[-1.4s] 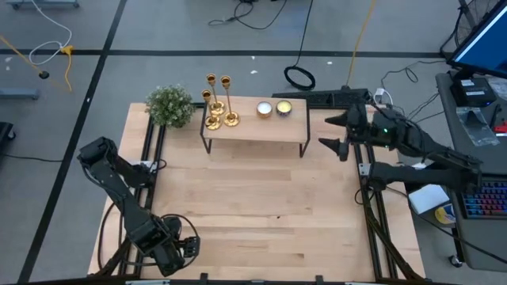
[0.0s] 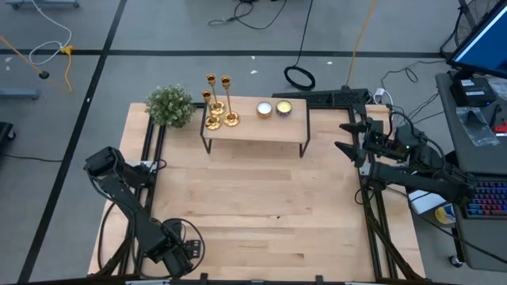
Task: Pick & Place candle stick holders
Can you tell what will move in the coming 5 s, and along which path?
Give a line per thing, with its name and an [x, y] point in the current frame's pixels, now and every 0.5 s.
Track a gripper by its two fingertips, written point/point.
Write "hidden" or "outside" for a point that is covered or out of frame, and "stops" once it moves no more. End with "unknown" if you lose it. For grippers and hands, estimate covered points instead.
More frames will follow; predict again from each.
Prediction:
pale green candle tin: hidden hidden hidden hidden hidden hidden hidden hidden hidden [271, 153] [288, 147]
robot's left gripper: [165, 251]/[184, 251] [166, 248]/[184, 248] [166, 250]/[184, 250] [170, 253]/[188, 253] [172, 253]/[188, 253] [174, 251]/[190, 251] [190, 237]/[205, 239] [213, 211]/[227, 218] [243, 173]/[256, 182] [267, 147]/[279, 156] [281, 136]/[293, 148]

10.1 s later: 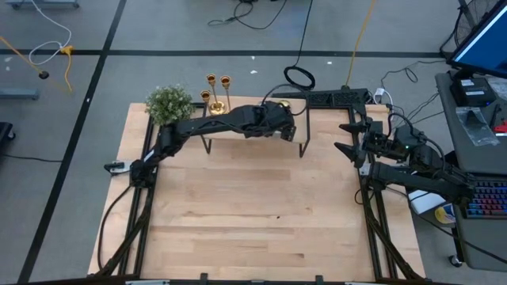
robot's left gripper: [266, 122]/[284, 128] [279, 123]/[297, 131] [288, 128]/[306, 138] [288, 135]/[306, 145] [285, 134]/[302, 144] [280, 133]/[298, 142] [289, 148]/[305, 158] [252, 137]/[269, 152] [236, 146]/[255, 163] [247, 162]/[264, 178] [263, 168]/[276, 184]
robot's right gripper: [333, 142]/[338, 127] [333, 142]/[338, 126] [333, 142]/[338, 126] [333, 142]/[338, 126] [333, 142]/[338, 126] [333, 142]/[338, 126] [333, 142]/[338, 126] [334, 142]/[339, 126] [348, 141]/[351, 124] stops

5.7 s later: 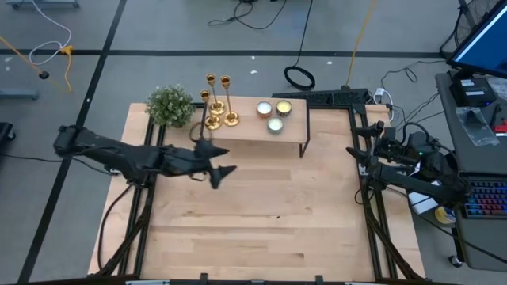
robot's left gripper: [230, 152]/[238, 167] [202, 150]/[205, 168] [192, 152]/[193, 168] stops
robot's right gripper: [345, 147]/[349, 130] [344, 148]/[349, 131] [343, 148]/[347, 132] [327, 150]/[332, 136] [316, 154]/[321, 141] stops

